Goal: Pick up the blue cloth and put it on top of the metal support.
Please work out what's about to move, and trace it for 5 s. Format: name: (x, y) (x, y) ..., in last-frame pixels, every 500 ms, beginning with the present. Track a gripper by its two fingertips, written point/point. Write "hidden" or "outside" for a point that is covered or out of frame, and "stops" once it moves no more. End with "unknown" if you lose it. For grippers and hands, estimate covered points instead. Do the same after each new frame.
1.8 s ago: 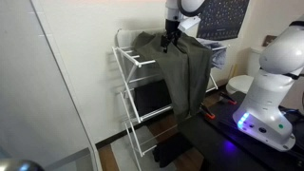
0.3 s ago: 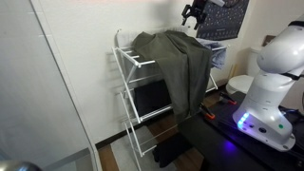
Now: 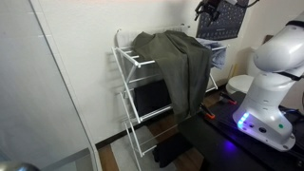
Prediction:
blue checked shirt: (213, 50) (213, 50) (213, 50) (213, 50) (213, 50) (212, 50) (211, 50) (211, 49) (210, 46) (208, 35) (204, 22)
gripper: (207, 27)/(196, 21) (226, 32)/(214, 27) (237, 43)/(226, 37) (231, 54)/(222, 47) (228, 60)/(220, 53) (222, 65)/(215, 58) (217, 63)/(212, 58) (215, 60)/(214, 59) (214, 52)/(213, 52) (212, 26)/(211, 26) outside

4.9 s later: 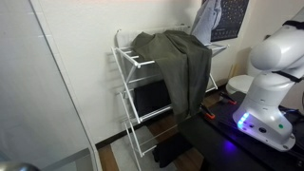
blue checked shirt: (206, 23) (199, 20) (196, 19) (205, 21) (215, 23) (222, 26) (226, 29) (222, 34) (219, 40) stops
gripper: (208, 3)/(207, 3) outside outside outside outside outside outside outside outside outside outside

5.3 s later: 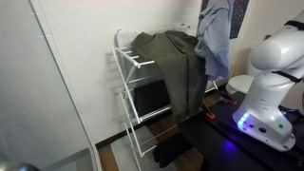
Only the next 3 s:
blue checked shirt: (214, 39) (213, 37) (212, 37) (210, 40) (209, 42) (209, 45) (209, 46)
gripper: outside outside (201, 2)/(200, 2) (192, 16)/(192, 15) (191, 21)/(191, 21) (192, 34)/(187, 32) (195, 27)/(186, 23)

